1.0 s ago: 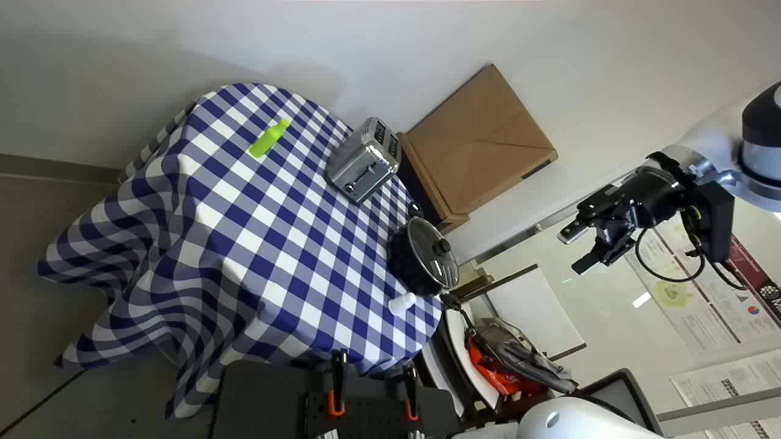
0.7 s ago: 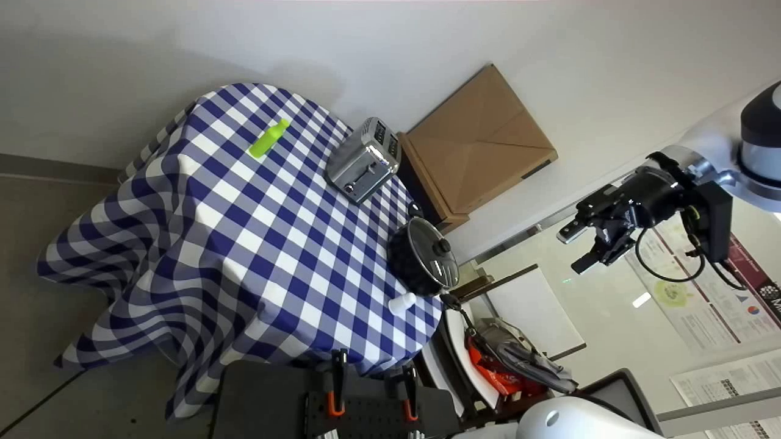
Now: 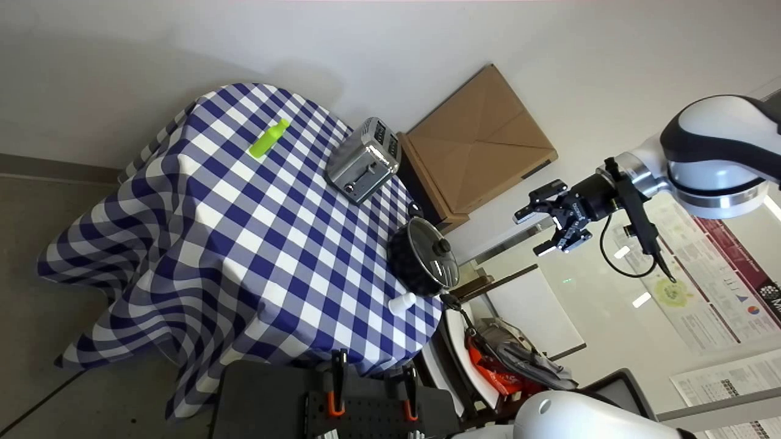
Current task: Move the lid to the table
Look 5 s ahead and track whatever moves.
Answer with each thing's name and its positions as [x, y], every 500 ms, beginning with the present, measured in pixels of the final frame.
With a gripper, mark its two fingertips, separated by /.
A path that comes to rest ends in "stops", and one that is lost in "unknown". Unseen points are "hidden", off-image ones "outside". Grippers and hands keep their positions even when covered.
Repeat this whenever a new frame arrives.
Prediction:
glass pot lid with black knob: [433, 252] [433, 252] [433, 252] [433, 252] [433, 252] [433, 252] [433, 252] [433, 252] [433, 252] [439, 242] [437, 217]
gripper: [535, 253]/[515, 223] [516, 252]/[496, 225] [496, 243]/[476, 217] [481, 233]/[462, 208] [467, 238]/[448, 216] [453, 252]/[435, 230] [454, 258]/[436, 237] [447, 254]/[438, 243] [447, 254]/[438, 243] [456, 245]/[446, 234] [456, 220]/[445, 208]

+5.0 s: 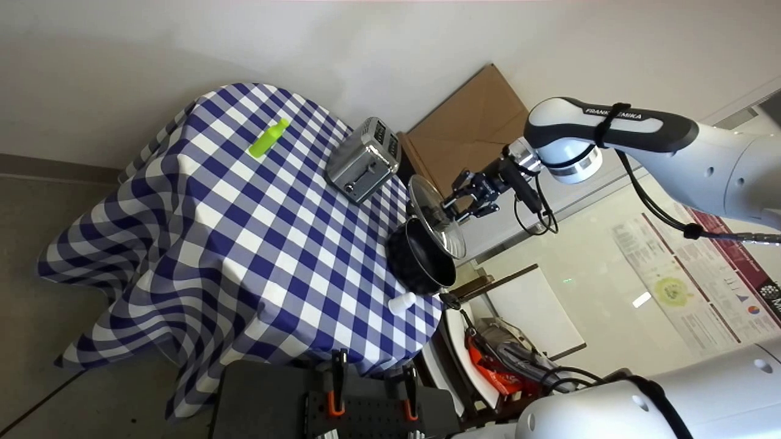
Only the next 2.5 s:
glass pot lid with black knob: [437, 217] [401, 207] [377, 224] [358, 245] [342, 259] [343, 261]
gripper: [456, 220]/[445, 208] [421, 205]/[408, 196] [397, 222]/[382, 216] [375, 240]/[360, 237] [363, 254]/[346, 252] [366, 260]/[349, 257]

